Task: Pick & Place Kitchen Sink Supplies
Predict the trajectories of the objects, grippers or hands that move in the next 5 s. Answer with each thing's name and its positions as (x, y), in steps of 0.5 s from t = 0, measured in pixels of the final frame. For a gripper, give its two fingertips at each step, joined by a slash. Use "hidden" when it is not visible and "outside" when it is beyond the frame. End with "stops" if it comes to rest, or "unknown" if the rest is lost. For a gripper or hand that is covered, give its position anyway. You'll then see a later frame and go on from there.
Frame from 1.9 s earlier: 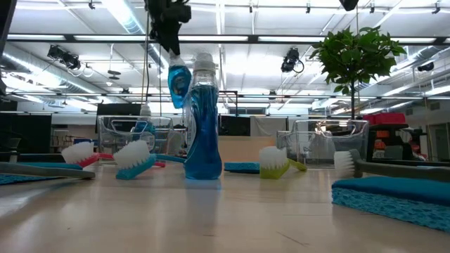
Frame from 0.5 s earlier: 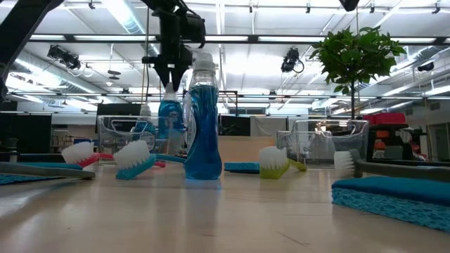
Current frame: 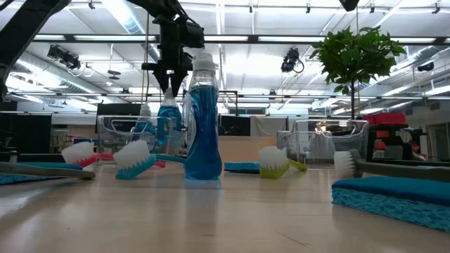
blue dish soap bottle: (169, 119) (168, 120) (168, 120) (169, 123) (169, 127) (169, 130) (169, 130) (169, 130) (169, 132) stops
robot's left gripper: (167, 96)/(173, 97) (166, 97)/(173, 97) (166, 97)/(173, 97) (166, 97)/(173, 97) (168, 103)/(174, 103) (168, 108)/(174, 108) (168, 108)/(175, 108) (167, 108)/(174, 108) (167, 110)/(174, 110) (167, 114)/(174, 114) (167, 114)/(176, 114)

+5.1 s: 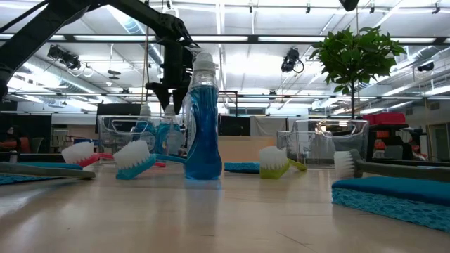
robot's left gripper: (167, 114)/(177, 114) (165, 110)/(178, 109) (170, 90)/(182, 87) (183, 62)/(193, 55) (191, 36)/(198, 22) (180, 19)/outside (147, 15)/outside (150, 16)/(165, 0) (133, 37)/(149, 27) (100, 75)/(111, 76) (91, 105)/(103, 111)

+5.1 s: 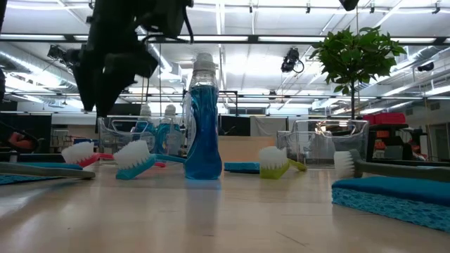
red dish brush: (107, 156) (107, 156) (107, 156) (107, 156) (106, 157) (106, 152) (118, 133) (156, 102) (195, 82) (216, 77) (226, 73)
robot's left gripper: (88, 112)/(100, 118) (95, 140)/(109, 145) (87, 160)/(104, 166) (96, 163)/(106, 165) (99, 163)/(103, 164) (99, 162)/(103, 163) (110, 138)/(113, 139) (148, 107)/(152, 107) (191, 84)/(195, 83) (212, 80)/(216, 78) (223, 76)/(226, 73)

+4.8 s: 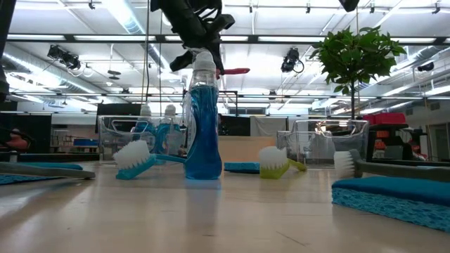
red dish brush: (223, 74) (227, 85) (231, 105) (233, 117) (233, 126) (233, 132) (233, 137) (233, 139) hidden hidden hidden
robot's left gripper: (220, 77)/(223, 74) (225, 87)/(229, 85) (231, 105)/(235, 103) (233, 128)/(237, 126) (231, 135)/(235, 133) (231, 135)/(235, 133) (231, 135)/(235, 133) (227, 137)/(237, 132) (231, 136)/(242, 129) (236, 111)/(246, 102) (239, 66)/(247, 54)

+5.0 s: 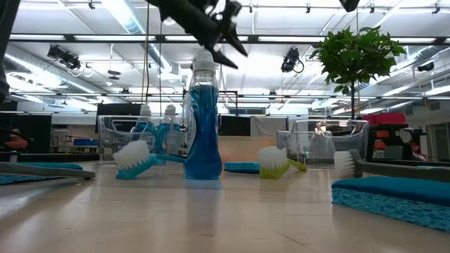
robot's left gripper: (239, 66)/(247, 54) (240, 16)/outside outside outside outside (138, 12)/outside (134, 20)/outside (133, 21)/(124, 3) (121, 20)/(113, 5) (88, 41)/(74, 28) (50, 92)/(44, 82)

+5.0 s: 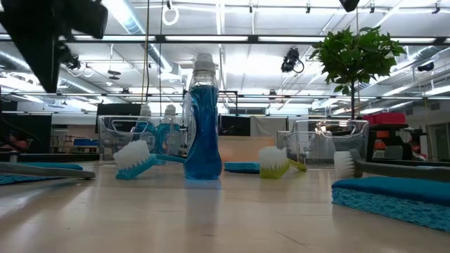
blue sponge: (34, 173) (34, 173) (34, 173) (34, 173) (34, 173) (34, 173) (34, 173) (35, 173) (38, 174) (45, 150) (86, 106)
robot's left gripper: (50, 92)/(44, 82) (24, 121)/(35, 112) (19, 142)/(42, 127) (23, 160)/(49, 144) (29, 166)/(57, 147) (21, 176)/(50, 159) (27, 176)/(48, 165) (35, 172)/(45, 166) (39, 170)/(40, 169) (60, 143)/(60, 143) (78, 100)/(79, 100)

